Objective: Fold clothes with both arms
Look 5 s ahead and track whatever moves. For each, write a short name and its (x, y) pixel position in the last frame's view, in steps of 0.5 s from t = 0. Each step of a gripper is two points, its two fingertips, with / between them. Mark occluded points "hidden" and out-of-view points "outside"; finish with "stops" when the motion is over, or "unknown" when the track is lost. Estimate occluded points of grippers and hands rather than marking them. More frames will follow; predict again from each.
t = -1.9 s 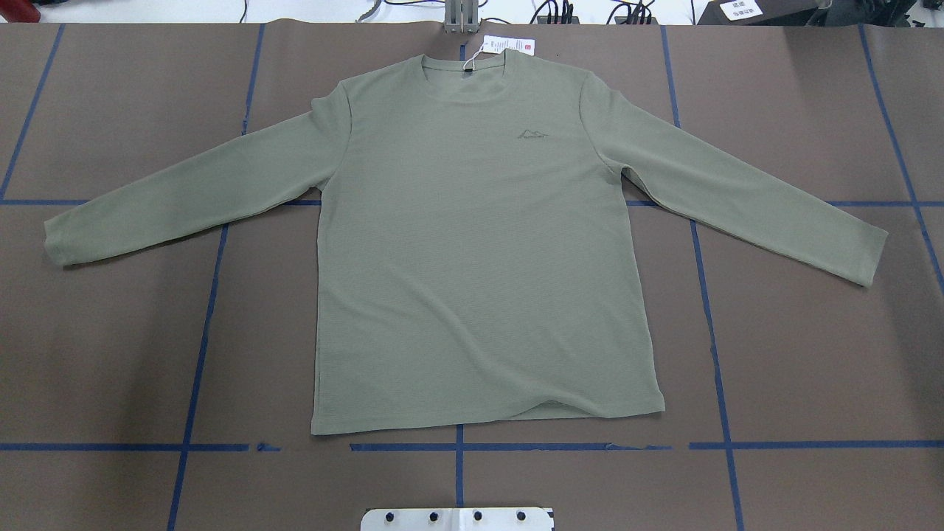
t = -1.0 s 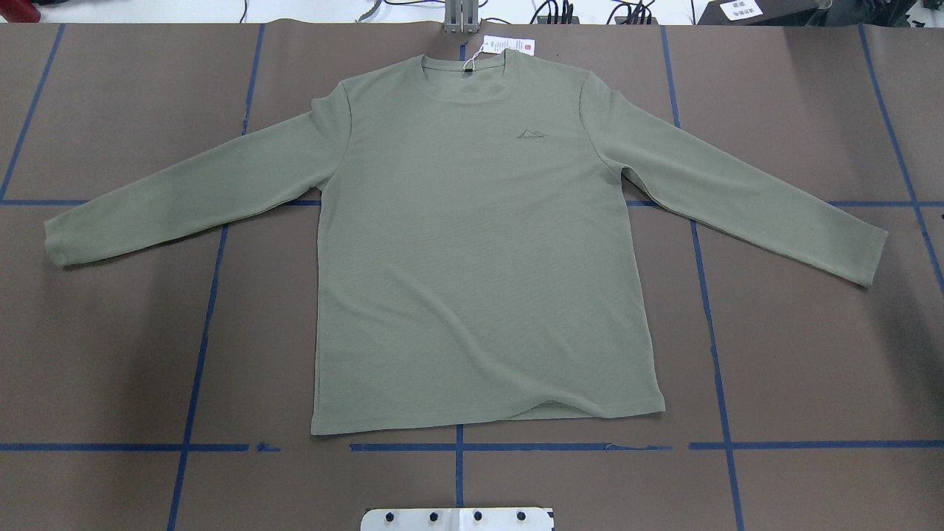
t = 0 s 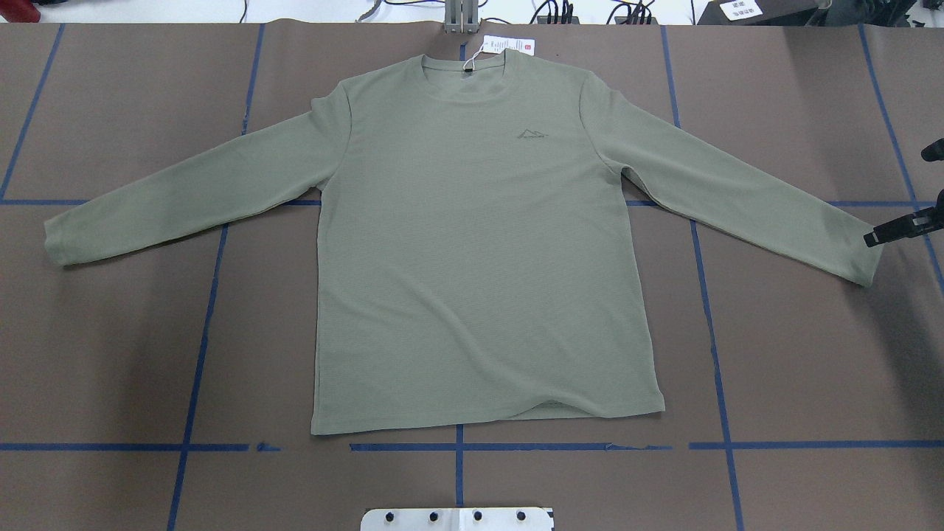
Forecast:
green long-sleeve shirt: (474, 233) (474, 233) (474, 233) (474, 233) (474, 233) (474, 233) (474, 233) (474, 233) (465, 233) (455, 235) (449, 236)
robot's right gripper: (867, 241)/(909, 230) (859, 250)/(900, 239) (855, 260)/(896, 248) (853, 267)/(894, 255) (852, 265)/(885, 255) (855, 257)/(878, 250) (864, 251)/(871, 249) (855, 234)/(856, 234) (745, 163)/(746, 163) (589, 109)/(590, 109) (439, 122)/(441, 122)

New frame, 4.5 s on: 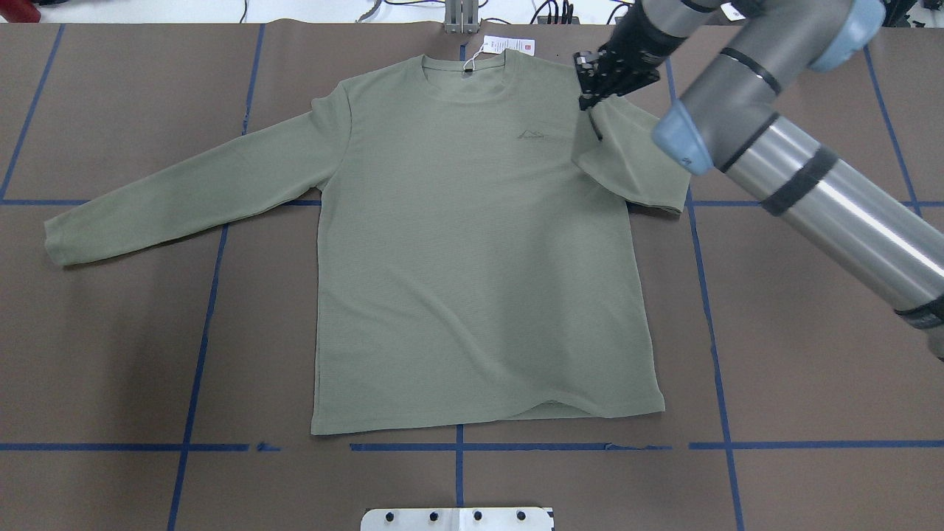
robot's left gripper: outside outside outside outside outside outside outside/(34, 204) (11, 237)/(64, 223) (29, 247)/(81, 232) stops
robot's right gripper: (583, 108)/(584, 108) (436, 123)/(437, 123) (356, 167)/(358, 167) (333, 182)/(335, 182) (295, 193)/(333, 190) (324, 172)/(384, 172) (439, 142)/(498, 145) (574, 140)/(631, 135) (626, 134)/(682, 127) stops

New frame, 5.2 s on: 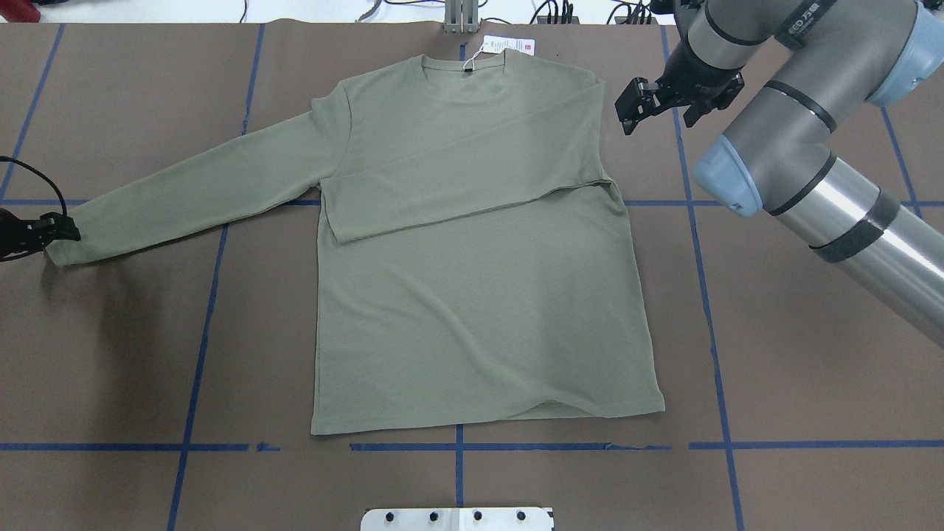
green long-sleeve shirt: (443, 239) (443, 239) (445, 239) (449, 239) (456, 240) (463, 241) (472, 244) stops
robot's left gripper: (41, 246)/(77, 236) (63, 240)/(63, 240) (72, 234)/(72, 234) (118, 212)/(118, 212) (217, 158)/(217, 157) (340, 94)/(340, 94) (487, 107)/(488, 107) (559, 143)/(560, 142) (577, 167)/(578, 167) (588, 196)/(602, 181) (529, 201)/(573, 164)
robot's right gripper: (626, 131)/(682, 123) (626, 130)/(682, 123) (634, 128)/(690, 122) (678, 142)/(735, 136) (719, 171)/(775, 163) (749, 193)/(805, 186) (752, 196)/(808, 189) (752, 196)/(809, 189) (749, 193)/(806, 186) (746, 191)/(803, 184) (742, 189)/(799, 183)

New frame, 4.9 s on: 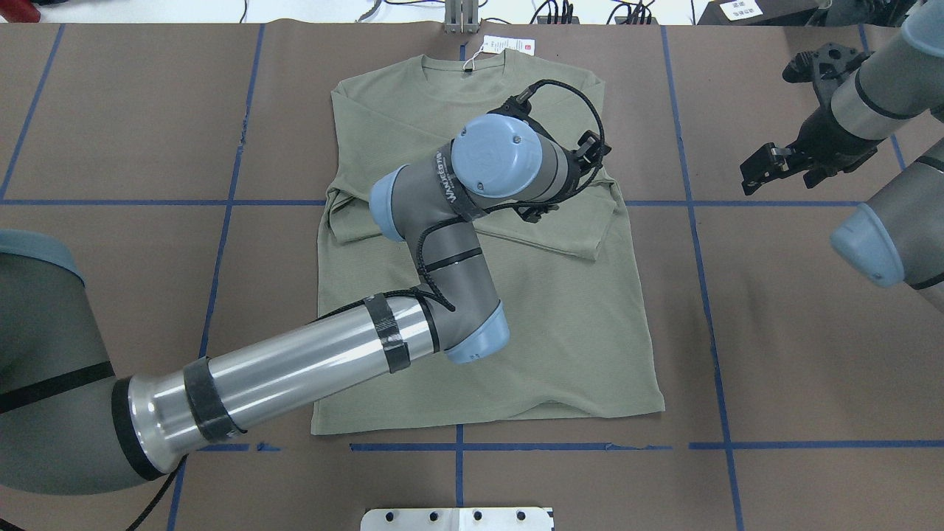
robot's left gripper: (541, 201)/(583, 163) (428, 222)/(478, 198) (334, 254)/(389, 236) (315, 261)/(371, 243) (314, 262)/(371, 244) (314, 262)/(371, 244) (314, 262)/(371, 244) (315, 262)/(372, 244) (312, 266)/(369, 248) (284, 327)/(340, 311) (298, 422)/(351, 402)
robot's right gripper: (744, 190)/(800, 183) (698, 222)/(752, 222) (649, 328)/(703, 329) (633, 378)/(685, 379) (632, 389)/(681, 389) (634, 393)/(673, 393) (635, 398)/(668, 397) (643, 400)/(657, 400) (646, 397)/(648, 397) (636, 395)/(638, 395) (631, 391)/(632, 391)

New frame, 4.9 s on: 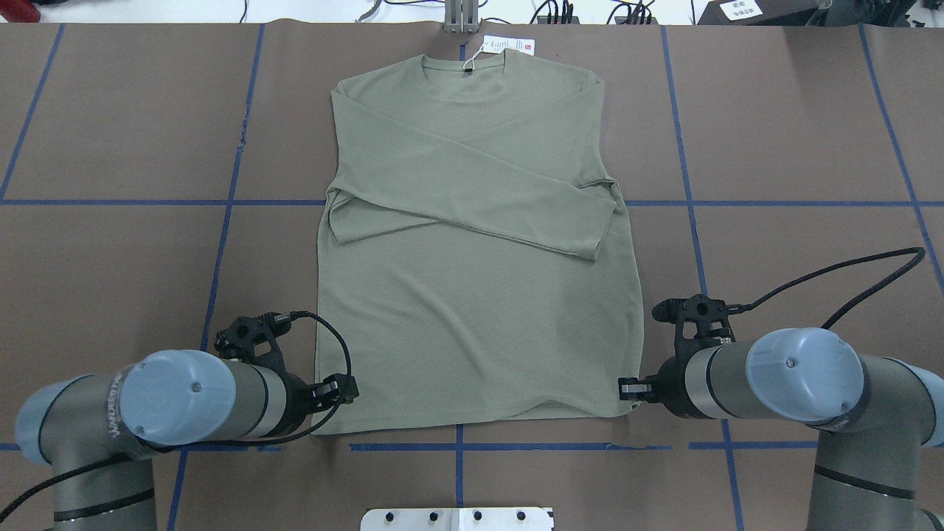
green long-sleeve shirt: (478, 246) (478, 246) (478, 246) (478, 246) (478, 246) (478, 246) (478, 246) (472, 267) (467, 278) (466, 272) (464, 265)
robot's left gripper: (296, 410)/(349, 390) (300, 438)/(349, 419) (294, 432)/(340, 415) (297, 429)/(337, 414) (311, 426)/(335, 418) (328, 421)/(329, 420) (325, 407)/(327, 406) (310, 431)/(312, 430) (293, 504)/(295, 503) outside (279, 445)/(281, 445)
robot's right gripper: (631, 392)/(632, 392) (631, 389)/(633, 389) (631, 388)/(633, 388) (633, 386)/(635, 386) (636, 383)/(638, 383) (636, 382)/(638, 382) (635, 381)/(637, 381) (646, 392)/(648, 392) (665, 416)/(667, 416) (698, 464)/(700, 464) (665, 388)/(667, 389)

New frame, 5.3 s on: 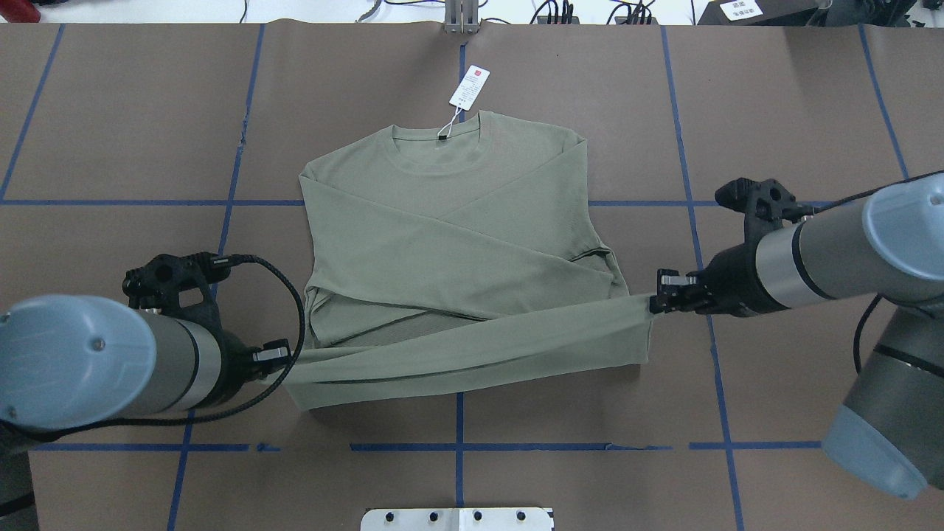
green long-sleeve shirt: (463, 261) (455, 244) (452, 231) (454, 227) (453, 223) stops
robot's left gripper: (262, 372)/(263, 371) (255, 265)/(257, 265) (268, 192)/(270, 192) (283, 182)/(285, 182) (278, 166)/(280, 165) (277, 157)/(279, 156) (280, 155)/(281, 155) (279, 155)/(282, 154) (265, 156)/(303, 145) (264, 148)/(317, 133) (264, 147)/(319, 131)
robot's right gripper: (651, 309)/(653, 310) (611, 182)/(613, 182) (589, 134)/(591, 134) (587, 136)/(588, 137) (583, 131)/(585, 132) (582, 121)/(584, 122) (589, 119)/(590, 119) (583, 118)/(589, 120) (572, 118)/(607, 130) (582, 176)/(630, 191) (598, 237)/(647, 248)

